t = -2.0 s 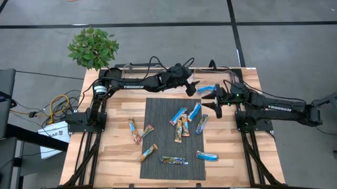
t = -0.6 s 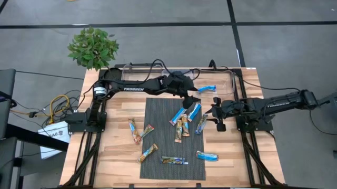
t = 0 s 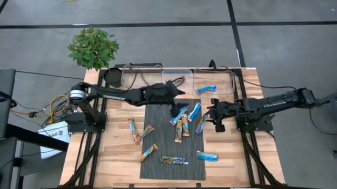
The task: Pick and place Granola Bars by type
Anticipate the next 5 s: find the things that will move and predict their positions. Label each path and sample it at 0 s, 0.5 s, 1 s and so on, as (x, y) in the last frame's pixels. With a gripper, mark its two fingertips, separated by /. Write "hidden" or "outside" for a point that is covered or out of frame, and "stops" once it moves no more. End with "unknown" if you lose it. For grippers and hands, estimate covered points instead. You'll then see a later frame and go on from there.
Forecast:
robot's left gripper: (185, 92)/(188, 103) (168, 94)/(172, 103) (158, 101)/(159, 111) (142, 101)/(143, 112) (139, 103)/(140, 114) (136, 104)/(137, 114) stops
robot's right gripper: (205, 121)/(204, 116) (205, 125)/(203, 120) (201, 125)/(199, 121) (198, 123)/(197, 118) (198, 121)/(197, 116) (198, 120)/(197, 115) (202, 121)/(200, 116) (206, 125)/(203, 121) (206, 126)/(203, 121) (206, 126)/(204, 122) (203, 122)/(200, 118)

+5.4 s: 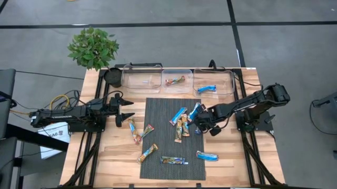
blue granola bar: (202, 124) (201, 124) (200, 122) (202, 112) (204, 100) (207, 87) (209, 75) (207, 79) stops
robot's right gripper: (204, 124)/(201, 120) (203, 123)/(201, 121) (203, 121)/(202, 120) (202, 112)/(202, 111) (203, 98)/(203, 96) (203, 86)/(203, 85) (209, 76)/(210, 75) (209, 80)/(209, 79) (210, 82)/(210, 81) stops

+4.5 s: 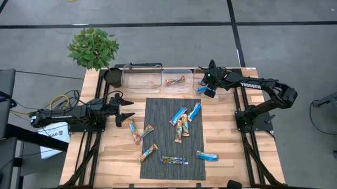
robot's right gripper: (209, 83)/(210, 81) (209, 83)/(210, 80) (206, 80)/(207, 78) (198, 91)/(199, 88) (193, 110)/(193, 107) (188, 130)/(188, 127) (194, 149)/(193, 145) (200, 159)/(199, 156) (196, 161)/(195, 158) (186, 161)/(185, 158) (181, 156)/(181, 152)

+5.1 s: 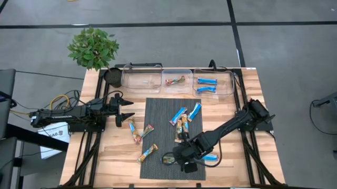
blue and brown granola bar: (173, 160) (173, 160) (173, 160) (172, 160) (172, 160) (171, 161) (162, 142) (159, 115) (169, 100) (184, 94) (200, 89)
robot's right gripper: (181, 156)/(180, 152) (181, 159)/(179, 151) (179, 164)/(178, 156) (178, 164)/(177, 157) (178, 162)/(177, 158) (176, 161)/(175, 159) (167, 148)/(166, 145) (163, 113)/(163, 111) (170, 104)/(170, 102) (191, 97)/(192, 94) (207, 93)/(207, 90)

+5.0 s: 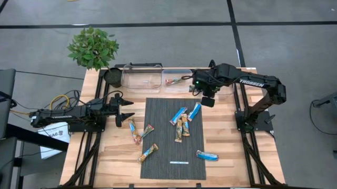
blue and brown granola bar: (200, 89) (207, 82) (209, 82) (209, 82) (208, 82) (208, 83) stops
robot's right gripper: (207, 93)/(207, 90) (214, 85)/(215, 83) (213, 86)/(214, 84) (213, 85)/(213, 82) (212, 84)/(212, 82) (212, 84)/(213, 82) (212, 85)/(213, 81) (210, 84)/(212, 80) (205, 86)/(207, 82) (199, 106)/(201, 102) (196, 123)/(197, 119)

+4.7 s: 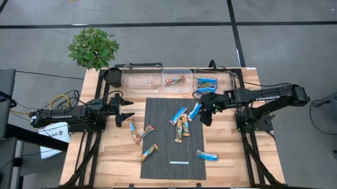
blue granola bar: (207, 156) (207, 156) (207, 156) (207, 156) (207, 156) (207, 156) (207, 156) (207, 156) (207, 156) (203, 149) (190, 133)
robot's right gripper: (198, 114)/(199, 110) (193, 128)/(194, 124) (195, 142)/(195, 138) (206, 152)/(206, 148) (208, 159)/(209, 154) (209, 160)/(209, 154) (208, 157)/(209, 149) (208, 157)/(208, 149) (209, 155)/(208, 150) (206, 152)/(206, 152) (189, 139)/(189, 139)

